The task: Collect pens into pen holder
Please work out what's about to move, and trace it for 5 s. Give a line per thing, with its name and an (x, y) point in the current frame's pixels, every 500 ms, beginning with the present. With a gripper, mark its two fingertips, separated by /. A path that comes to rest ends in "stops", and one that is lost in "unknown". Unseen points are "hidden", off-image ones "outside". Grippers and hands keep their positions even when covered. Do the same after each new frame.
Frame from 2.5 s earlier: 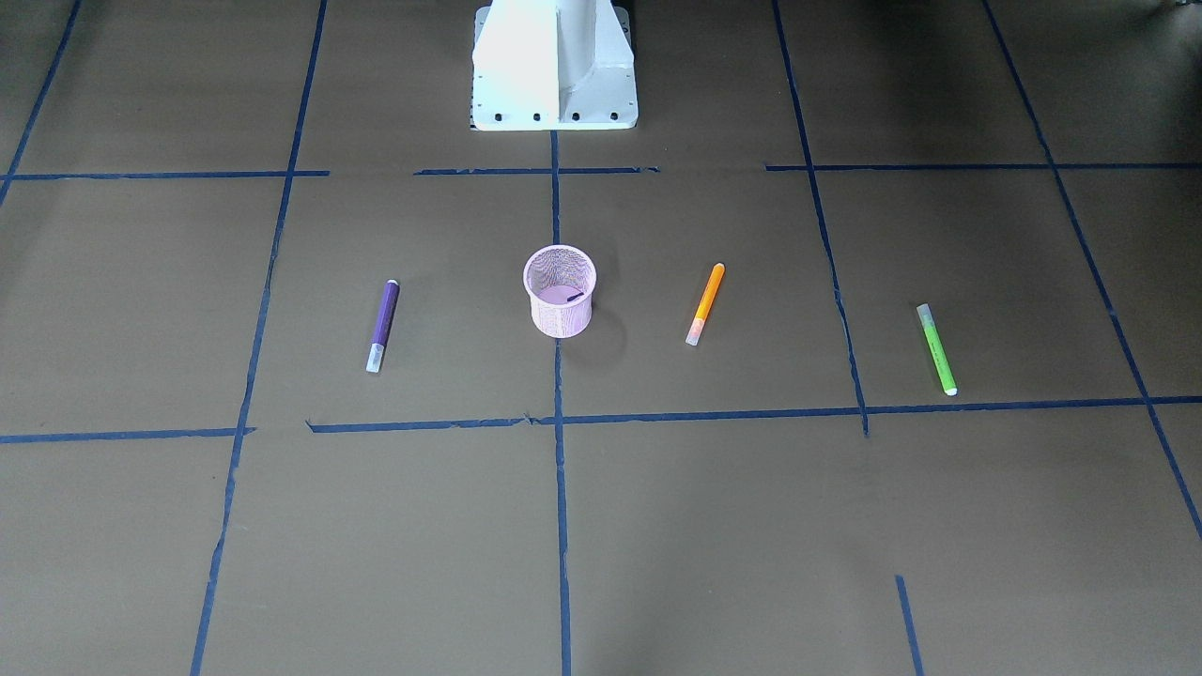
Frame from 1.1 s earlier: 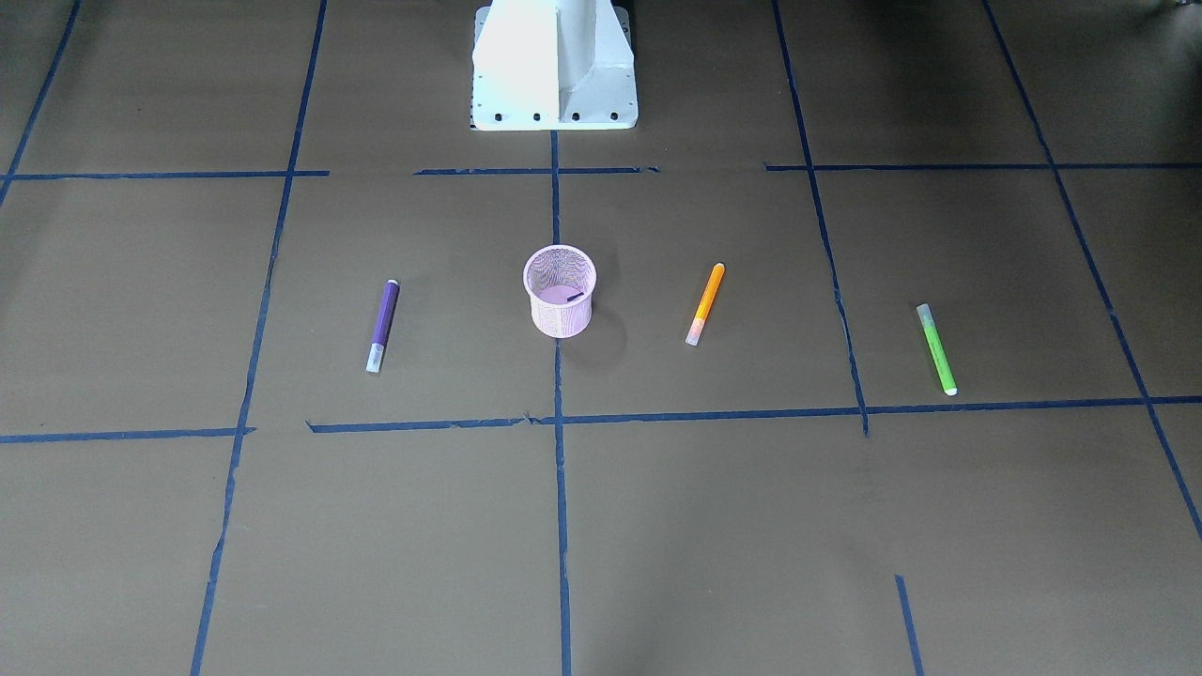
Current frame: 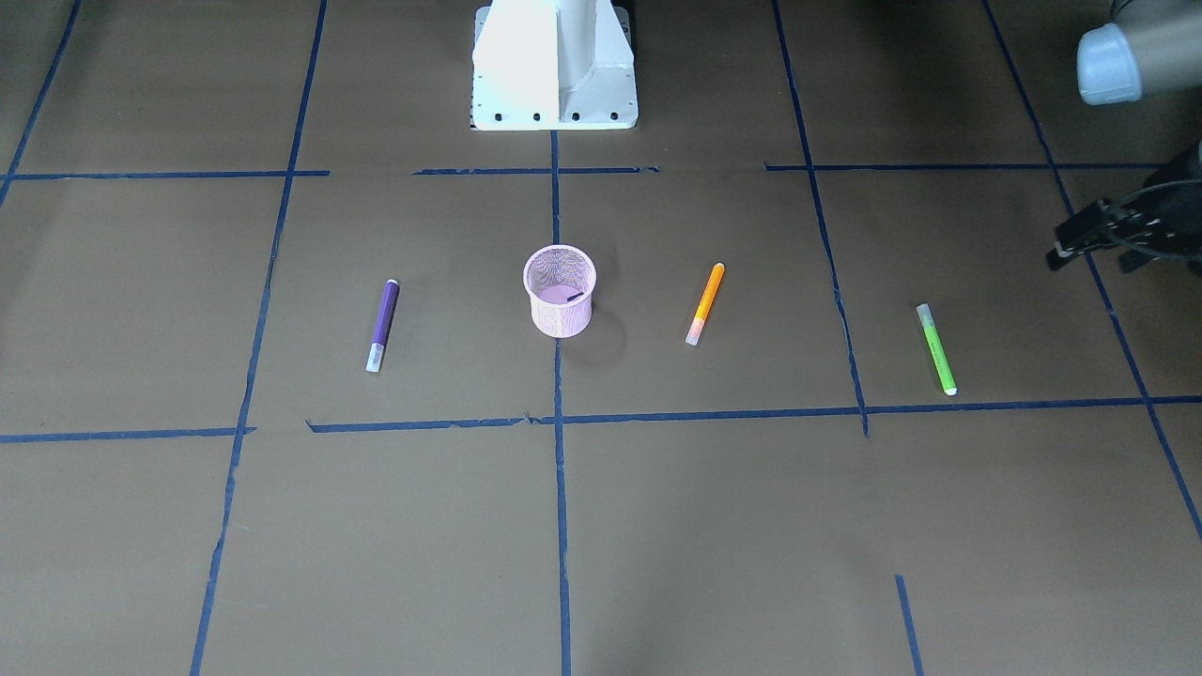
green highlighter pen: (935, 349) (935, 349) (935, 349) (935, 349) (935, 349) (935, 349) (930, 349) (916, 348) (889, 344) (812, 320) (687, 259)
robot's left gripper: (1081, 291)/(1013, 289) (986, 369)/(924, 371) (978, 384)/(917, 387) (983, 380)/(924, 383) (971, 376)/(915, 379) (966, 376)/(917, 379) (957, 378)/(925, 380) (945, 381)/(933, 381) (907, 377)/(894, 375) (768, 346)/(754, 340) (627, 272)/(613, 262)

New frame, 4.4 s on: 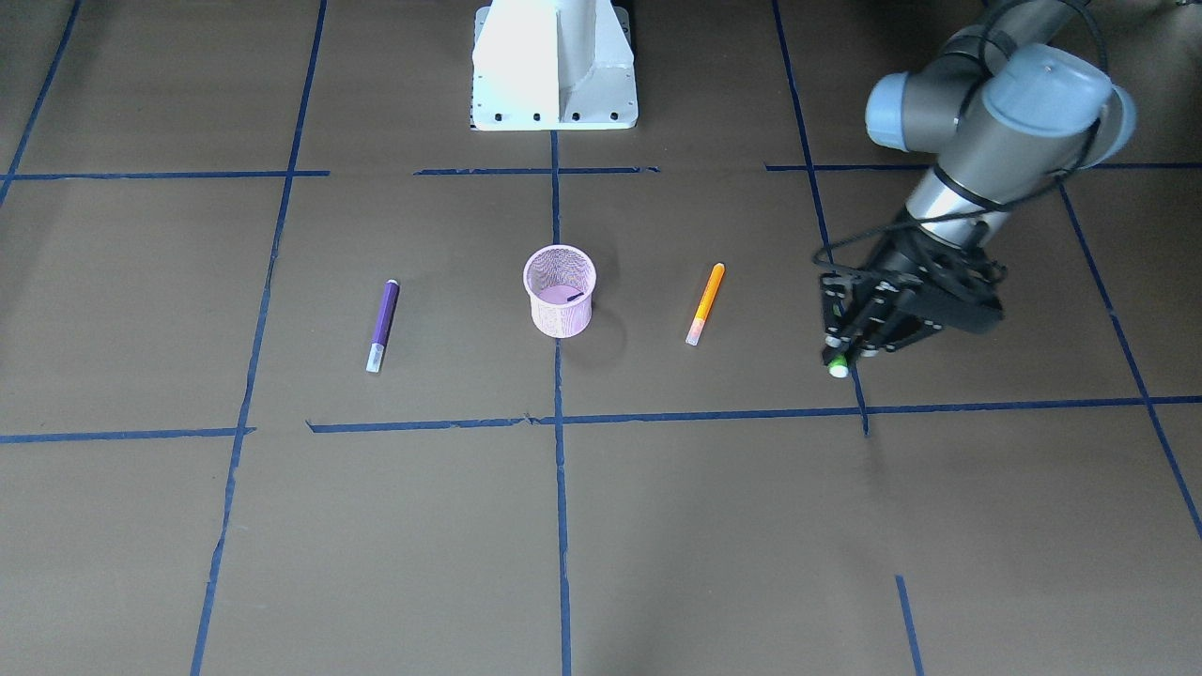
green highlighter pen: (834, 330) (709, 270) (612, 227) (605, 243) (598, 259) (588, 273) (575, 282) (562, 292) stops
robot's left gripper: (796, 355)/(782, 349) (650, 289)/(636, 280) (569, 223)/(559, 210) (569, 232)/(559, 219) (572, 284)/(560, 273) (571, 291)/(559, 279) (565, 280)/(524, 234) (578, 260)/(522, 192) (689, 319)/(618, 259) (866, 379)/(792, 326) (1063, 367)/(995, 323)

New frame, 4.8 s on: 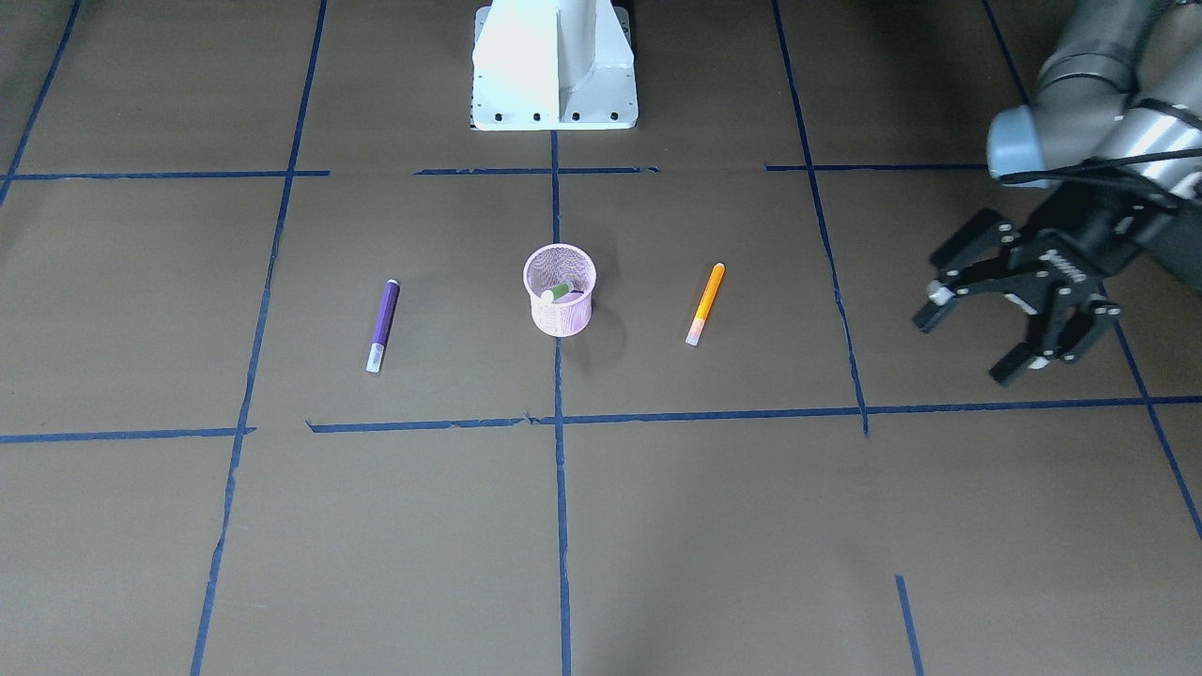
robot's left gripper: (981, 379)/(909, 331) (1110, 359)/(1042, 320) (1121, 359)/(1053, 323) (1121, 362)/(1053, 326) (1121, 362)/(1053, 326) (1122, 362)/(1054, 325) (1124, 361)/(1055, 324) (1124, 361)/(1055, 324) (1119, 361)/(1050, 324) (1005, 366)/(941, 325) (914, 382)/(848, 350)

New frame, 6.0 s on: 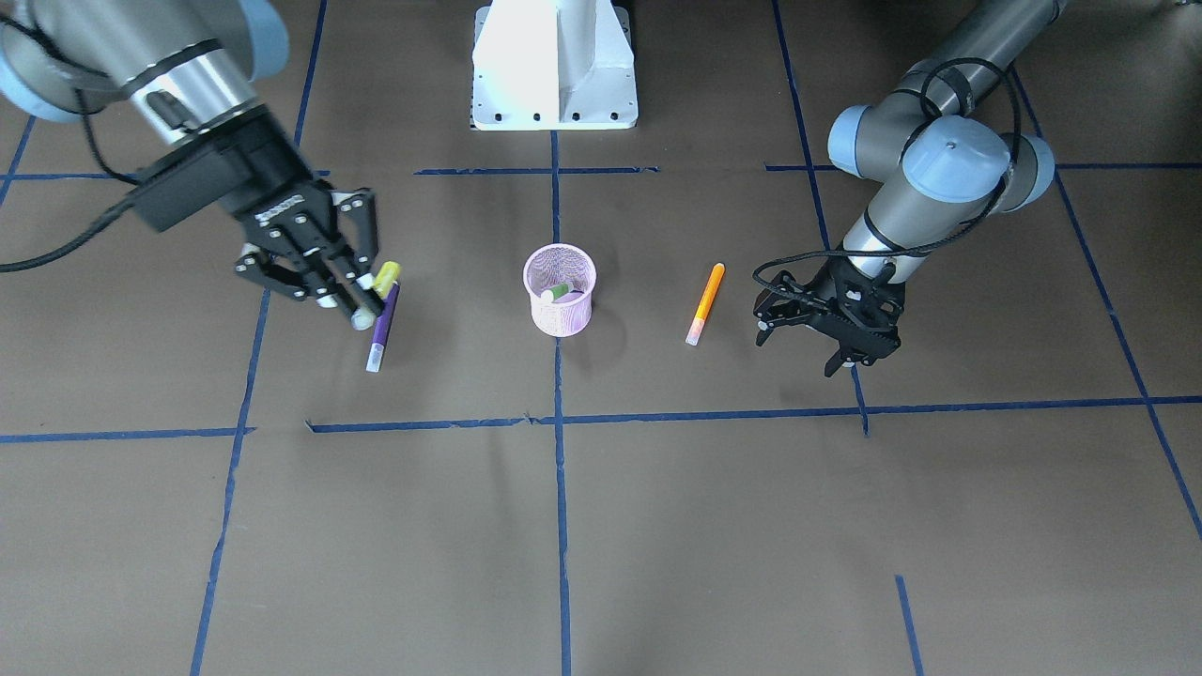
yellow highlighter pen: (376, 295) (486, 271) (549, 274) (560, 284) stops
robot's left gripper: (826, 370)/(763, 342) (819, 369)/(757, 341) (818, 368)/(755, 340) (818, 368)/(755, 339) (805, 365)/(742, 337) (755, 347)/(695, 319) (725, 326)/(670, 296) (721, 328)/(668, 302) (722, 330)/(670, 308) (710, 328)/(682, 316) (707, 328)/(691, 321)
robot's right gripper: (375, 316)/(360, 324) (523, 268)/(509, 275) (568, 276)/(555, 282) (571, 284)/(556, 290) (598, 252)/(531, 283) (535, 261)/(458, 287) (436, 265)/(356, 275) (406, 272)/(326, 278) (399, 274)/(319, 279) stops

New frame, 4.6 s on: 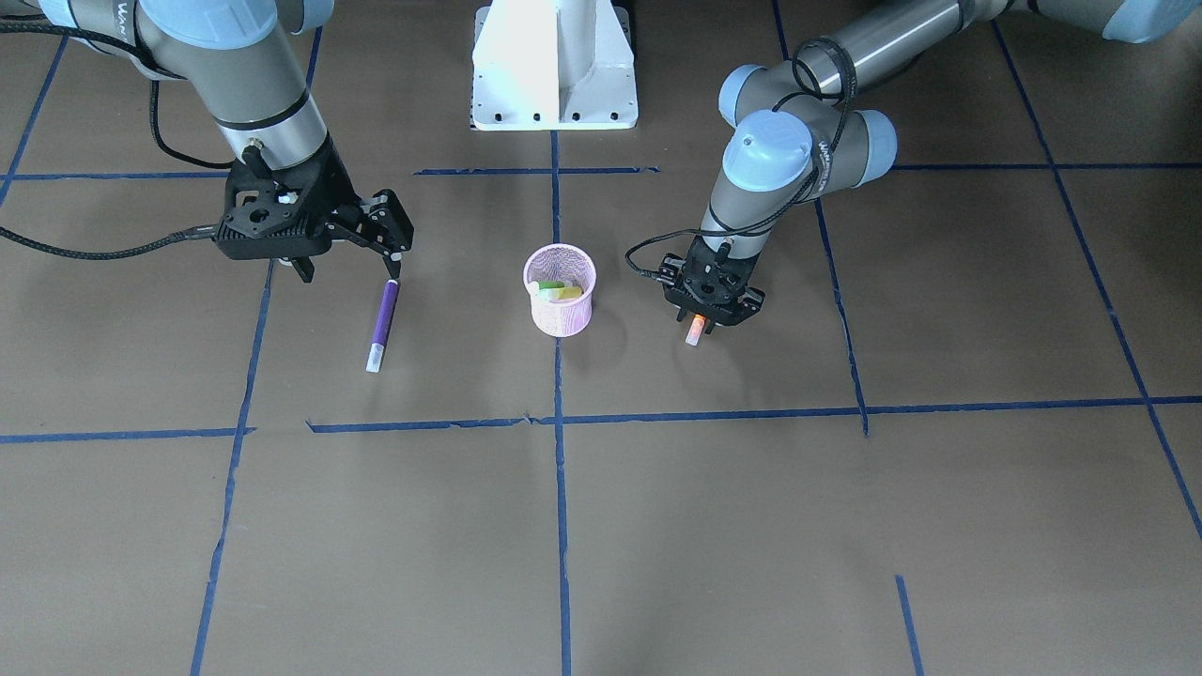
orange highlighter pen: (704, 304) (701, 302) (681, 287) (650, 264) (622, 245) (612, 252) (601, 260) (591, 268) (582, 278) (574, 288) (569, 293)
robot's left gripper: (708, 328)/(684, 317) (704, 327)/(693, 322) (694, 319)/(683, 314) (661, 283)/(649, 275) (607, 274)/(595, 263) (595, 287)/(585, 276) (577, 283)/(567, 271) (562, 284)/(551, 271) (585, 297)/(539, 241) (616, 289)/(555, 232) (734, 306)/(667, 259)
robot's right gripper: (395, 273)/(314, 278) (390, 272)/(310, 277) (385, 275)/(304, 279) (347, 282)/(267, 282) (333, 284)/(253, 284) (332, 284)/(252, 284) (331, 285)/(252, 284) (329, 287)/(250, 285) (328, 289)/(249, 287) (337, 298)/(260, 295) (386, 313)/(315, 310)

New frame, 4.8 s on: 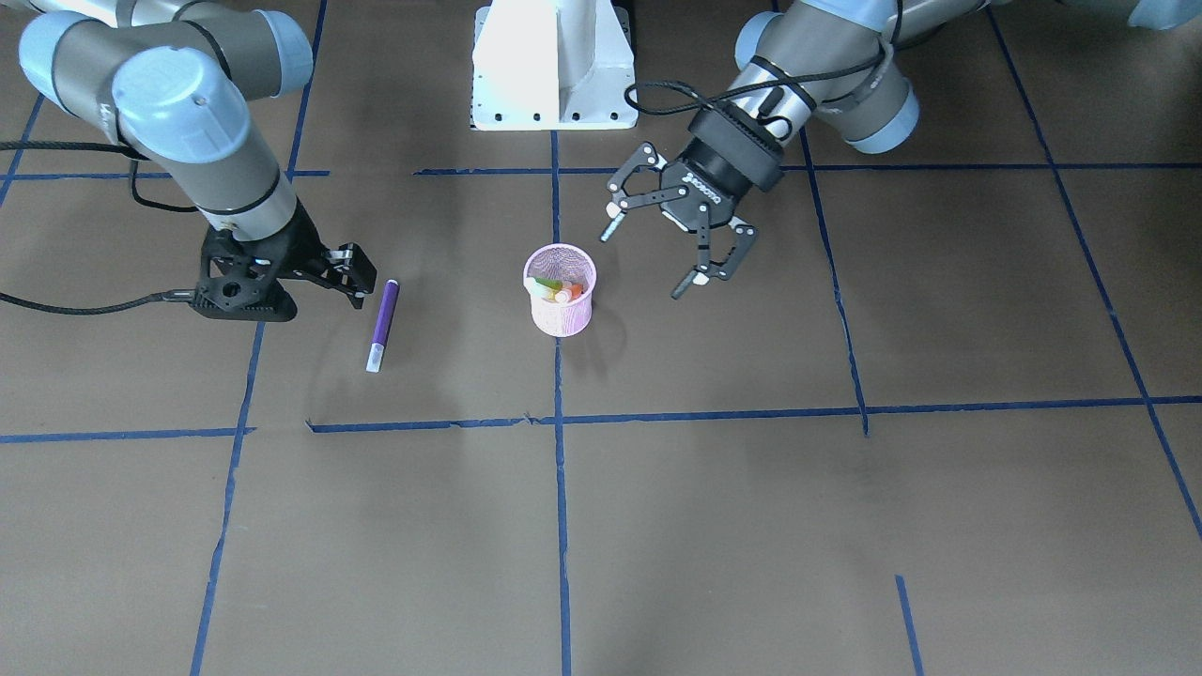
purple highlighter pen: (381, 325) (381, 325) (381, 325) (381, 325) (381, 325) (383, 324) (415, 316) (447, 308) (487, 289) (544, 246) (548, 253)
robot's left gripper: (668, 294)/(604, 242) (825, 311)/(757, 268) (890, 308)/(822, 268) (894, 312)/(827, 273) (895, 313)/(828, 273) (896, 313)/(829, 274) (898, 314)/(831, 275) (899, 315)/(832, 277) (902, 325)/(835, 287) (905, 329)/(838, 292) (909, 333)/(842, 296)
robot's right gripper: (359, 304)/(284, 301) (412, 325)/(345, 322) (410, 335)/(346, 331) (403, 343)/(338, 338) (394, 346)/(353, 343) (391, 346)/(368, 345) (403, 349)/(390, 348) (450, 328)/(435, 330) (529, 275)/(514, 282) (560, 251)/(546, 257) (571, 262)/(557, 267)

